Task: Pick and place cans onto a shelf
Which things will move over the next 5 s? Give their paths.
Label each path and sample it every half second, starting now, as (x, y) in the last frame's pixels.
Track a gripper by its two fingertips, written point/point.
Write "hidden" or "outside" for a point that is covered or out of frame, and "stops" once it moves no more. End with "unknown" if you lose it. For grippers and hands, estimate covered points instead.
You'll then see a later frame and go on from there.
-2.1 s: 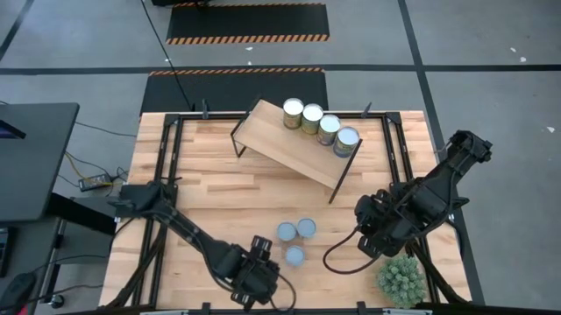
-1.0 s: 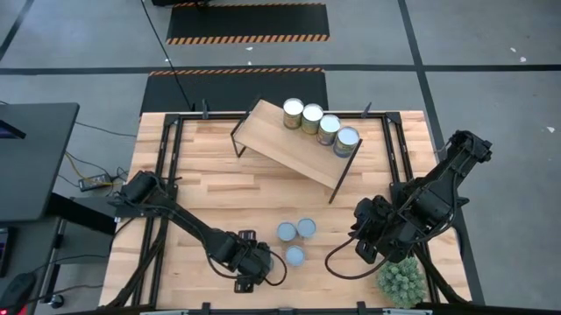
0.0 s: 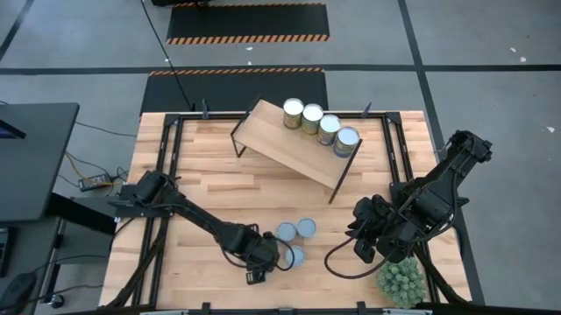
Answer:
short blue can: hidden hidden hidden hidden (276, 218) (281, 172) (277, 145) stops
robot's left gripper: (260, 255)/(262, 263) (260, 261)/(260, 262) (260, 250)/(260, 250) (263, 236)/(263, 236) (270, 214)/(270, 214) (280, 161)/(280, 161) (269, 137)/(269, 137) (270, 138)/(270, 139) (271, 139)/(272, 139) (270, 139)/(274, 141) (277, 135)/(281, 142)
robot's right gripper: (346, 233)/(348, 228) (343, 233)/(346, 227) (344, 234)/(346, 228) (344, 234)/(347, 228) (345, 234)/(347, 228) (341, 222)/(344, 216) (337, 220)/(339, 214) (333, 219)/(336, 214) stops

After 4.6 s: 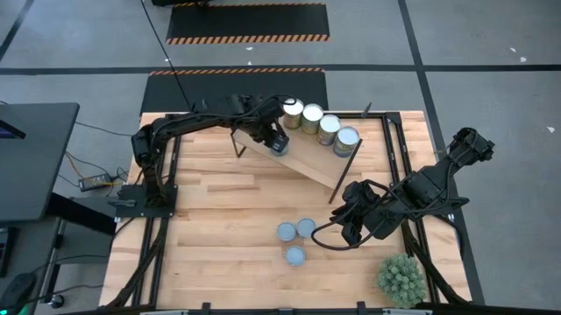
small silver-topped can: (287, 232) (287, 232) (287, 232) (287, 232) (287, 232) (287, 232) (286, 232) (285, 235) (281, 230) (286, 205) (292, 182)
robot's left gripper: (269, 139)/(275, 142) (281, 144)/(283, 153) (273, 200)/(271, 210) (275, 214)/(277, 223) (280, 214)/(285, 220) (281, 216)/(286, 223) (279, 221)/(283, 228) (280, 231)/(280, 231) (278, 221)/(278, 221) (287, 196)/(287, 197) (296, 159)/(296, 159)

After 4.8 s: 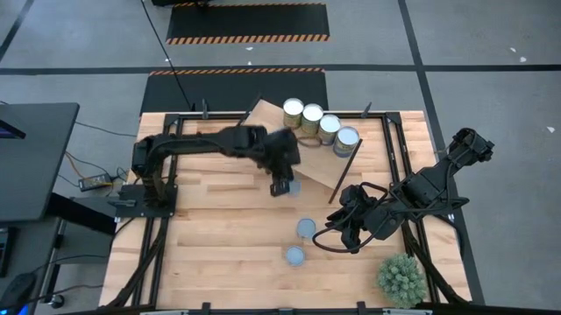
small silver-topped can: (291, 187) (292, 174) (294, 160) (295, 152) (295, 152) (295, 152) hidden hidden hidden (295, 152) (295, 152)
robot's left gripper: (292, 177)/(292, 177) (297, 148)/(297, 148) (297, 146)/(297, 146) (295, 142)/(295, 143) (294, 139)/(295, 143) (299, 145)/(299, 152) (302, 158)/(301, 165) (299, 168)/(298, 175) (279, 200)/(277, 208) (259, 217)/(258, 221) (239, 205)/(239, 208)
robot's right gripper: (326, 225)/(327, 219) (323, 224)/(325, 219) (322, 223)/(324, 217) (320, 220)/(323, 214) (320, 220)/(322, 214) (320, 220)/(322, 214) (320, 219)/(322, 214) (321, 222)/(323, 216) (323, 239)/(325, 233) (312, 253)/(313, 248) (282, 253)/(283, 249)

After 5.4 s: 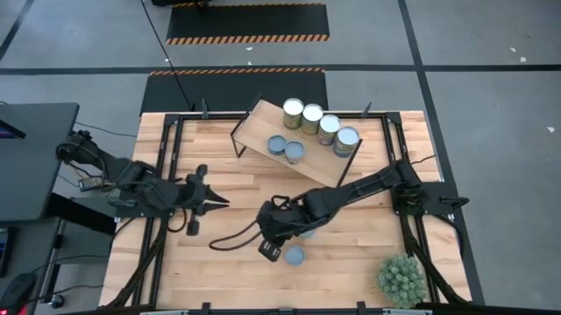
robot's left gripper: (230, 202)/(229, 205) (218, 197)/(217, 200) (221, 199)/(221, 201) (219, 198)/(219, 200) (221, 200)/(220, 203) stops
robot's right gripper: (266, 238)/(268, 235) (273, 220)/(275, 216) (287, 230)/(292, 219) (295, 236)/(301, 220) (307, 232)/(312, 215) (301, 236)/(299, 211) (301, 237)/(294, 213) (305, 238)/(299, 216) (314, 232)/(305, 211) (311, 230)/(308, 208) (297, 226)/(309, 205)

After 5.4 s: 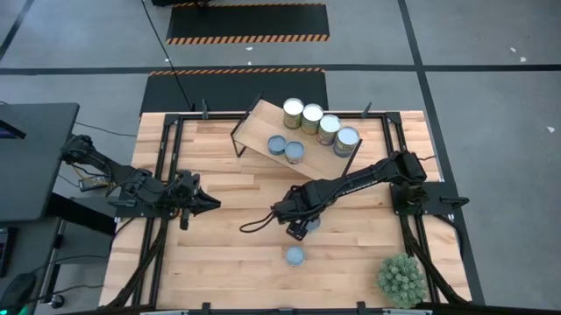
robot's right gripper: (299, 227)/(312, 207) (303, 231)/(316, 212) (303, 235)/(314, 215) (304, 232)/(311, 217) (301, 231)/(306, 215) (301, 230)/(306, 213) (302, 231)/(307, 214) (299, 213)/(304, 195) stops

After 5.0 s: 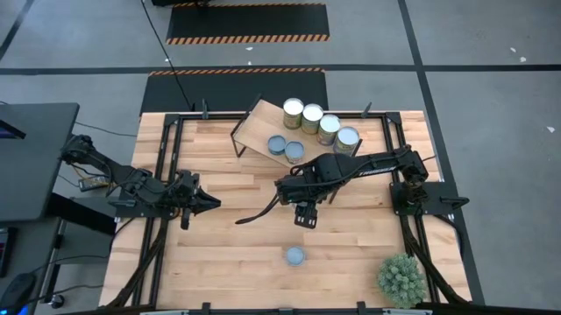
small silver-topped can: hidden hidden hidden hidden hidden hidden (309, 181) (316, 178) (323, 174) (327, 174) (328, 175)
robot's right gripper: (302, 210)/(307, 192) (302, 210)/(307, 192) (302, 210)/(307, 192) (302, 210)/(307, 192) (301, 208)/(305, 189) (306, 198)/(302, 178) (315, 186)/(310, 167) (323, 181)/(317, 162) (325, 175)/(319, 157) (337, 177)/(331, 159) (338, 179)/(331, 159)

